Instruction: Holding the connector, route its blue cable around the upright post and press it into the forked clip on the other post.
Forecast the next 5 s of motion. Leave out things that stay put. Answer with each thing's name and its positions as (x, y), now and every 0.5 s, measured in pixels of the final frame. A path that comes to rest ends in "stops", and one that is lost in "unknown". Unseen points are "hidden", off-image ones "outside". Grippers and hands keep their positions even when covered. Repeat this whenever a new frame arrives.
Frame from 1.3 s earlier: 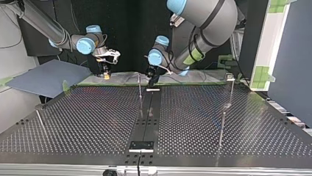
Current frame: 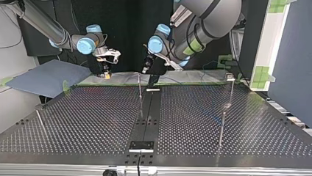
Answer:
robot's left gripper: (145, 70) (145, 70) (145, 70) (146, 69) (149, 64) (151, 64) (157, 65) (161, 62) (166, 55) (174, 48) (180, 39)

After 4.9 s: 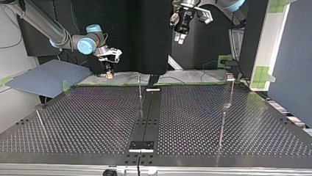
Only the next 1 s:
robot's left gripper: (179, 41) (180, 33) (178, 35)
robot's right gripper: (111, 74) (111, 75) (105, 82)

